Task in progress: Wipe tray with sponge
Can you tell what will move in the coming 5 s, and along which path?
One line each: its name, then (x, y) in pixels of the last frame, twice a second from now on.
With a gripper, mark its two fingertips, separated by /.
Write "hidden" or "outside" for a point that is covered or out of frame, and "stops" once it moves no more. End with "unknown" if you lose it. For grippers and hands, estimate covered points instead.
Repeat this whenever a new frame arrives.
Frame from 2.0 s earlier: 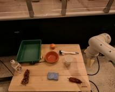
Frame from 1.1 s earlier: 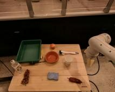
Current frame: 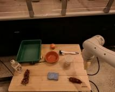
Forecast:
robot's right gripper: (86, 69)/(82, 56) (84, 73)/(79, 59) (82, 75)/(76, 62) (77, 78)/(71, 64) (72, 80)/(66, 66) (66, 81)/(60, 68) (62, 81)/(56, 69) (62, 82)/(56, 70) (60, 83)/(54, 71) (58, 82)/(53, 73) (57, 81)/(53, 73)

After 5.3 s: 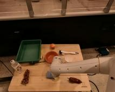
blue sponge: (52, 75) (51, 75) (50, 74) (49, 74) (49, 74) (49, 75) stops
robot's right gripper: (56, 82)/(52, 73) (55, 79)/(53, 75) (54, 79)/(52, 74) (54, 78)/(51, 74) (53, 78)/(50, 73) (56, 81)/(49, 70) (56, 81)/(49, 70) (54, 82)/(48, 71) (55, 83)/(49, 72) (55, 83)/(50, 73) (53, 80)/(51, 75)

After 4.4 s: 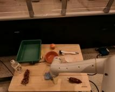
blue sponge: (49, 76) (49, 76) (49, 75) (49, 74) (49, 74) (48, 74) (47, 73) (46, 73) (49, 75) (50, 76) (50, 76)
robot's right gripper: (55, 84)/(50, 72) (53, 81)/(51, 75) (52, 76)/(52, 76) (52, 75)/(52, 74) (51, 74)/(50, 73) (51, 76)/(49, 72) (52, 77)/(48, 70) (51, 79)/(46, 68) (48, 74)/(46, 70) (49, 77)/(46, 70) (50, 81)/(45, 69)

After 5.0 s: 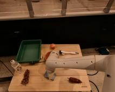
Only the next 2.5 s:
blue sponge: (50, 76) (50, 76) (50, 76) (50, 75) (49, 74) (49, 74)
robot's right gripper: (50, 81)/(45, 69) (49, 81)/(46, 68) (49, 82)/(48, 69) (50, 81)/(50, 70) (50, 77)/(50, 74) (50, 74)/(50, 73)

